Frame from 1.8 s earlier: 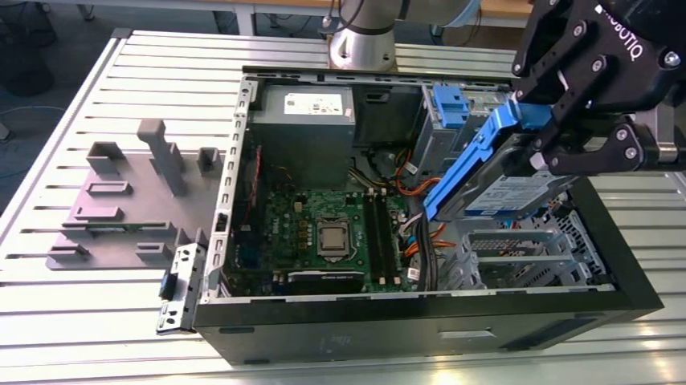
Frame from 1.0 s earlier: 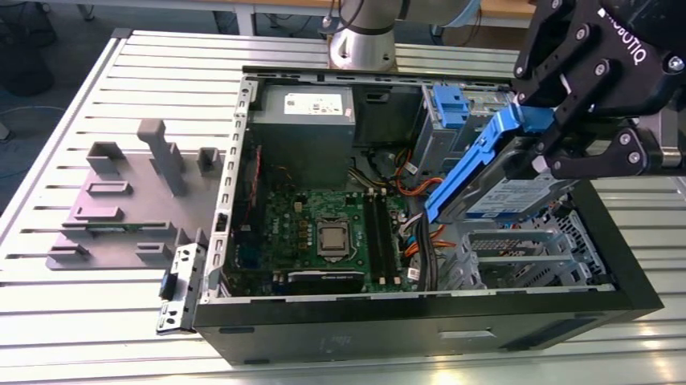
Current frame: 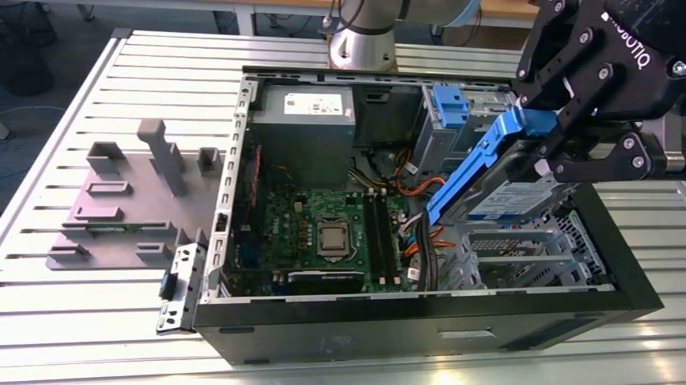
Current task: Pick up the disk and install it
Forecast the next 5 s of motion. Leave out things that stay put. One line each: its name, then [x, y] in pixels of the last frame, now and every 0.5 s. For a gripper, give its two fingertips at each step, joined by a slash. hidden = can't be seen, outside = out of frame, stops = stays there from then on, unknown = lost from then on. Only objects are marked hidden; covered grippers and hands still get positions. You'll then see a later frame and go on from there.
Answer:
hard disk in blue caddy: [524, 171] [525, 173] [526, 174] [527, 175] [529, 177] [530, 178] [531, 179] [533, 181] stops
gripper: [510, 150]/[519, 180] [511, 151]/[521, 181] [512, 152]/[522, 182] [513, 153]/[523, 184] [514, 154]/[525, 185] [516, 156]/[526, 186] [517, 157]/[528, 188] [519, 158]/[529, 189] stops

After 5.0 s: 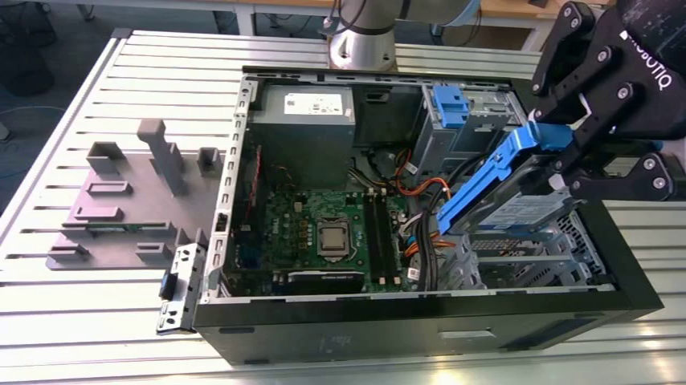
hard disk in blue caddy: [537, 184] [538, 185] [539, 186] [540, 187] [541, 188] [543, 189] [544, 190] [544, 190] stops
gripper: [522, 162]/[532, 193] [523, 163]/[534, 194] [525, 164]/[535, 195] [526, 165]/[536, 196] [527, 166]/[538, 197] [528, 167]/[539, 198] [529, 168]/[540, 199] [530, 169]/[541, 200] stops

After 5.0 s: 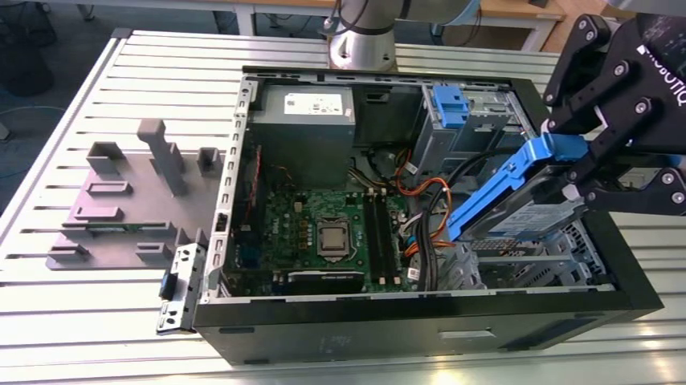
hard disk in blue caddy: [549, 192] [550, 193] [552, 194] [553, 196] [556, 198] [558, 200] [561, 202] [564, 204] stops
gripper: [534, 170]/[545, 202] [536, 171]/[547, 202] [538, 171]/[549, 202] [539, 172]/[550, 203] [541, 173]/[552, 204] [543, 175]/[555, 206] [546, 177]/[558, 208] [548, 180]/[561, 211] [551, 183]/[564, 214] stops

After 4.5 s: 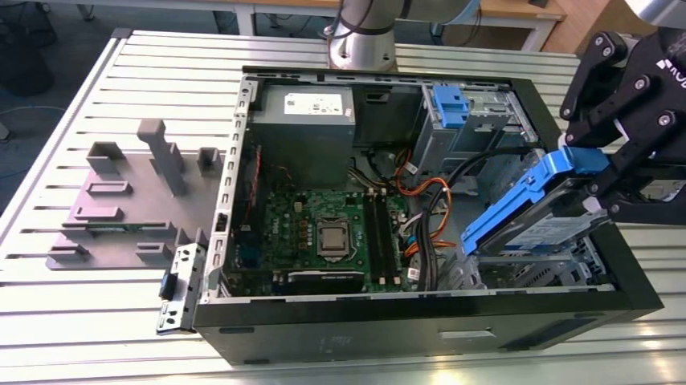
gripper: [552, 183]/[565, 214] [553, 184]/[565, 215] [554, 185]/[567, 216] [556, 186]/[569, 216] [558, 186]/[571, 217] [560, 187]/[573, 217] [561, 187]/[574, 218] [561, 187]/[574, 218] [561, 188]/[574, 218] [564, 188]/[577, 218] [566, 186]/[579, 216]

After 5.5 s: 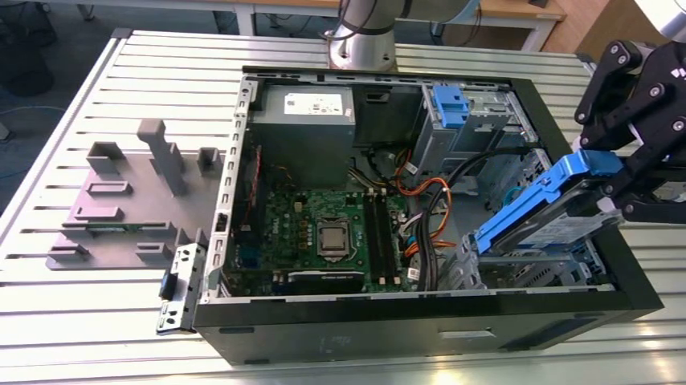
hard disk in blue caddy: [580, 206] [579, 205] [578, 203] [576, 203] [574, 204] [571, 206] [569, 207] stops
gripper: [566, 185]/[579, 214] [566, 182]/[578, 212] [567, 182]/[578, 211] [567, 182]/[578, 211] [564, 185]/[575, 214] [562, 187]/[573, 216] [560, 190]/[571, 218] [559, 191]/[570, 219] stops

